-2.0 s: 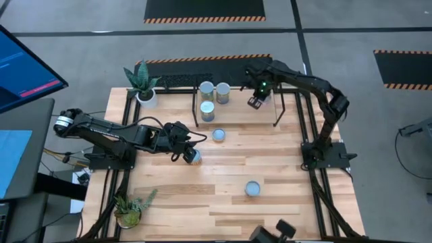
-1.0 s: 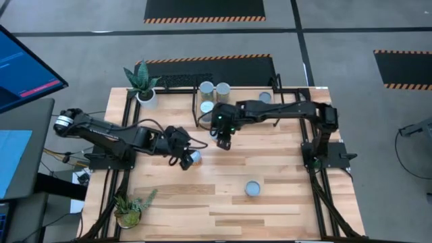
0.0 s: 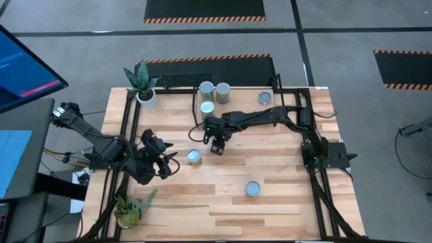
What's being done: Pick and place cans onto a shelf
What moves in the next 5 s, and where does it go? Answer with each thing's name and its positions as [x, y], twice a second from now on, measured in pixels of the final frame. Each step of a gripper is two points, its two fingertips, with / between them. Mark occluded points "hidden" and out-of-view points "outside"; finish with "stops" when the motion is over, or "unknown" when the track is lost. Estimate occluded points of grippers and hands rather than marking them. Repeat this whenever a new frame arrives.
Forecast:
robot's left gripper: [173, 145]/[177, 152] [174, 143]/[178, 150] [174, 142]/[178, 149] [174, 141]/[178, 148] [174, 138]/[179, 144] stops
robot's right gripper: [217, 146]/[219, 139] [222, 145]/[223, 142] [231, 146]/[231, 146] [252, 124]/[252, 123] [259, 120]/[259, 120] [260, 117]/[261, 117] [260, 117]/[261, 115] [261, 117]/[263, 115] [262, 117]/[263, 115] [261, 117]/[263, 114] [258, 113]/[263, 107]

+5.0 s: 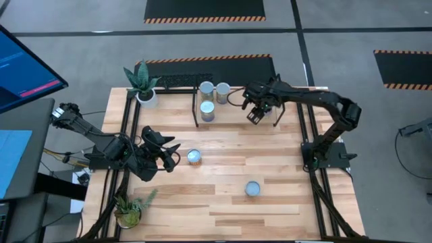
robot's right gripper: [258, 113]/[263, 107] [260, 127]/[266, 122] [254, 164]/[258, 158] [254, 179]/[257, 174] [254, 184]/[257, 178] [253, 185]/[256, 180] [255, 188]/[257, 183] [255, 183]/[255, 183] [248, 166]/[248, 165] [250, 114]/[250, 114] [251, 93]/[252, 93]

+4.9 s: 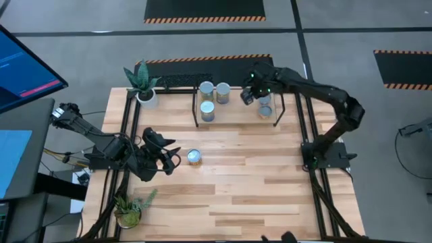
robot's left gripper: [176, 141]/[180, 147] [175, 138]/[180, 144] [175, 140]/[180, 146] [175, 140]/[180, 146] [176, 141]/[180, 147] [175, 141]/[180, 147] [162, 133]/[167, 140] [158, 127]/[162, 134] [158, 127]/[162, 134] [158, 122]/[162, 128] [159, 122]/[164, 128]
robot's right gripper: [252, 93]/[252, 93] [248, 96]/[248, 96] [244, 96]/[247, 94] [247, 90]/[250, 88] [244, 98]/[246, 96] [215, 140]/[216, 137] [194, 154]/[195, 150] [190, 167]/[189, 157] [196, 167]/[195, 159] [202, 162]/[201, 156] [200, 155]/[200, 155]

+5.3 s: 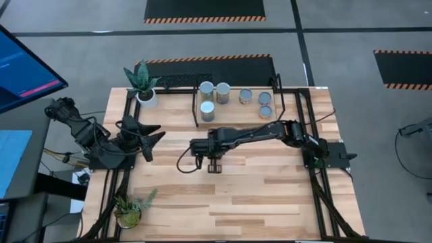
robot's right gripper: [212, 153]/[212, 153] [243, 135]/[243, 135] [242, 122]/[242, 122] [242, 115]/[242, 115] [240, 114]/[240, 114] stops

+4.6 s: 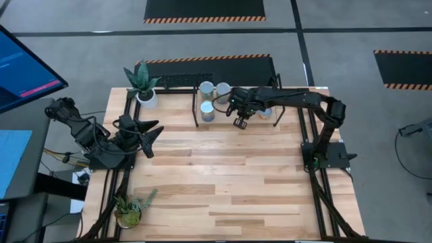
robot's left gripper: [159, 121]/[164, 127] [159, 121]/[164, 127] [159, 121]/[163, 126] [164, 135]/[167, 142] [162, 141]/[164, 148] [168, 154]/[167, 161] [169, 148]/[168, 154] [169, 141]/[168, 147] [168, 138]/[167, 145] [167, 137]/[167, 144] [167, 132]/[168, 138]
robot's right gripper: [241, 114]/[242, 112] [241, 114]/[242, 111] [240, 112]/[244, 106] [255, 125]/[259, 118] [251, 154]/[252, 146] [256, 155]/[257, 148] [262, 153]/[262, 146] [265, 149]/[265, 142] [268, 143]/[269, 136] stops

